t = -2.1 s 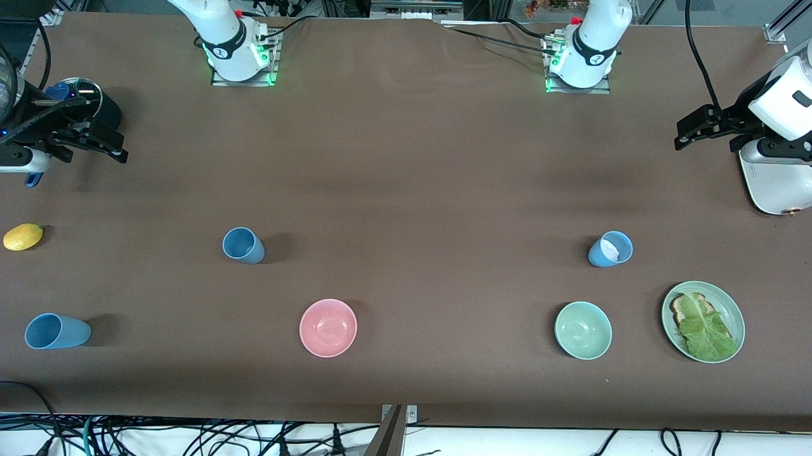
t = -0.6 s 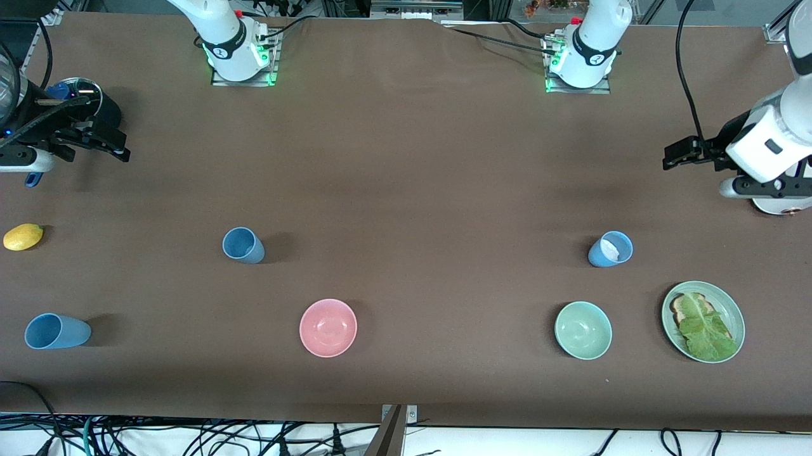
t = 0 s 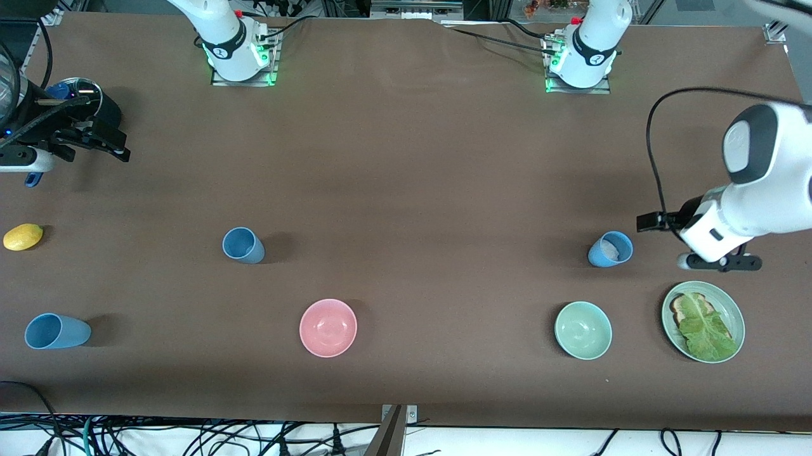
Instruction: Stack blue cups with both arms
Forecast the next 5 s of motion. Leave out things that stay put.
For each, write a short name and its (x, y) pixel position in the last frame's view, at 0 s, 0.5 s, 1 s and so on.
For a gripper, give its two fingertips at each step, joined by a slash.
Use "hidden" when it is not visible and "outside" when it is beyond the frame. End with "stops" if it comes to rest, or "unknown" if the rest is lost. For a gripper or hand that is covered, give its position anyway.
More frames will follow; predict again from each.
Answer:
blue cup with white contents: (610, 250) (610, 250) (610, 249) (605, 247) (574, 241) (486, 221) (414, 214) (406, 214) stops
robot's left gripper: (640, 225)/(682, 226) (619, 247)/(656, 250) (614, 245)/(639, 249) (620, 248)/(622, 248) (592, 243)/(595, 244) (495, 215)/(497, 215) (426, 211)/(428, 211) (414, 213)/(427, 212) (416, 197)/(452, 195) (509, 200)/(552, 198) (625, 180)/(674, 182)
robot's right gripper: (75, 157)/(125, 157) (75, 157)/(125, 157) (75, 157)/(126, 157) (76, 157)/(126, 157) (75, 157)/(126, 157) (76, 157)/(127, 158) (76, 158)/(127, 158) (84, 161)/(134, 160) (108, 193)/(155, 192) (147, 236)/(191, 234) (176, 253)/(215, 251)

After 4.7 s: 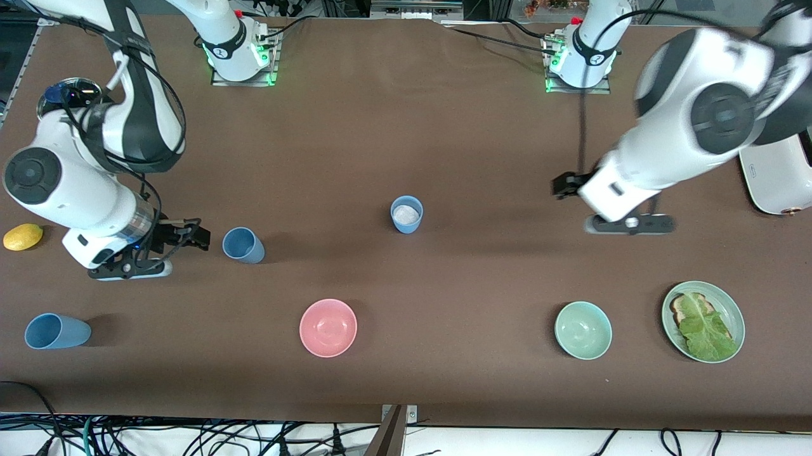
empty blue cup: (244, 246) (244, 246) (244, 246) (244, 246) (244, 246) (249, 247) (268, 241) (332, 214) (390, 201) (405, 206) (407, 209)
robot's left gripper: (562, 193)/(608, 194) (664, 171)/(714, 173) (668, 157)/(718, 159) (662, 149)/(712, 153) (660, 151)/(710, 154) (663, 149)/(712, 151) stops
robot's right gripper: (162, 249)/(204, 247) (184, 250)/(222, 248) (200, 249)/(235, 246) (212, 250)/(235, 248) (224, 250)/(234, 249) (230, 253)/(231, 253) (237, 247)/(239, 247) (313, 215)/(315, 215) (371, 196)/(373, 196) (385, 204)/(387, 204) (387, 207)/(389, 207)

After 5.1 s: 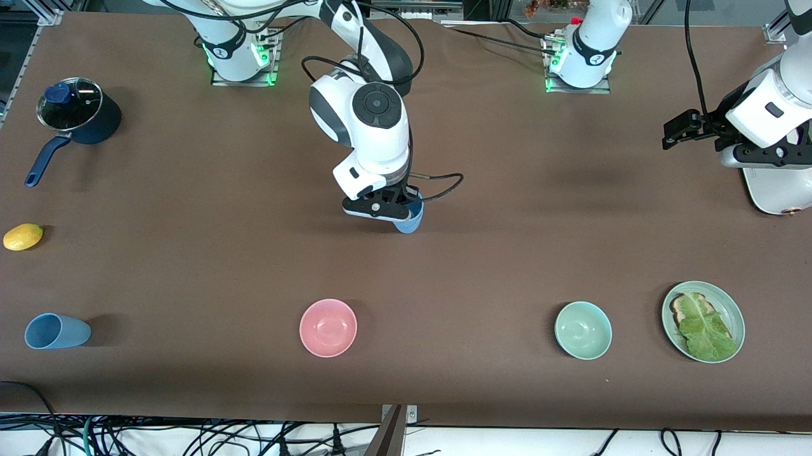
robot's right gripper: (386, 208)/(388, 208) (386, 209)/(388, 209) (389, 208)/(391, 209) (389, 208)/(391, 209) (389, 206)/(391, 206) (388, 204)/(390, 205) (386, 203)/(393, 204) (368, 204)/(401, 213) (289, 224)/(331, 234) (151, 201)/(200, 203) (52, 133)/(107, 134)

